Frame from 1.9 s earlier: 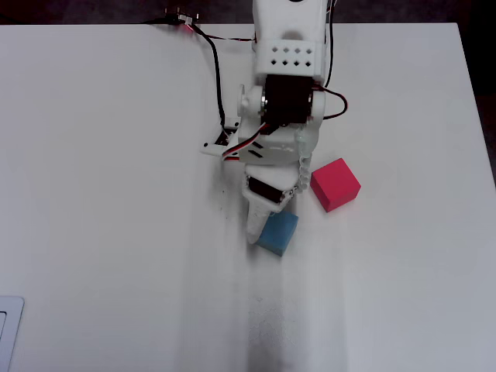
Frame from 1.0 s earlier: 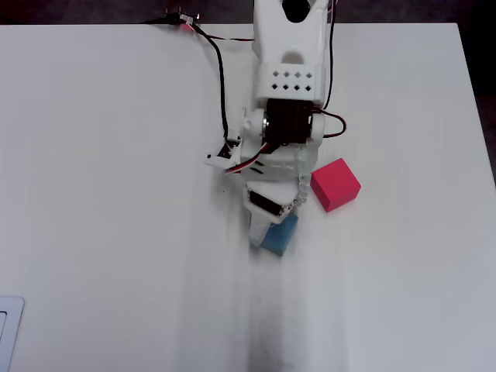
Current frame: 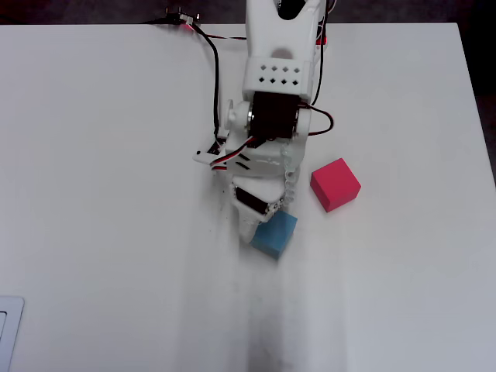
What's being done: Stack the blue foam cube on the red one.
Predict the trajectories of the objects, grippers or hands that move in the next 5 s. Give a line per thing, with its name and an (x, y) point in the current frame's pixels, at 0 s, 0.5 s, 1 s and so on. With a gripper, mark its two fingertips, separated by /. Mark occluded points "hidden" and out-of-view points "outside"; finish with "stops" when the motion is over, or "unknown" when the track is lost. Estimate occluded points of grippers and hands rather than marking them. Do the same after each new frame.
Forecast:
blue foam cube: (274, 234) (301, 197) (339, 150) (341, 148) (340, 163) (336, 165) stops
gripper: (273, 214)/(264, 222) (292, 185)/(283, 194) (326, 137)/(319, 146) (330, 131)/(324, 140) (329, 150)/(324, 159) (330, 154)/(325, 164) (327, 150)/(314, 175) (328, 145)/(314, 172) (330, 121)/(318, 141) (326, 95)/(318, 104) (321, 98)/(316, 102)

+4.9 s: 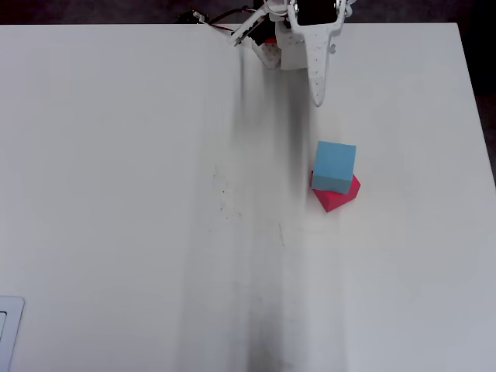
gripper: (323, 95)/(317, 100) (314, 105)/(311, 107) (312, 107)/(308, 109) (308, 110)/(304, 111) (308, 109)/(304, 111) (306, 112)/(302, 114) (305, 110)/(301, 111) (308, 105)/(304, 106) stops

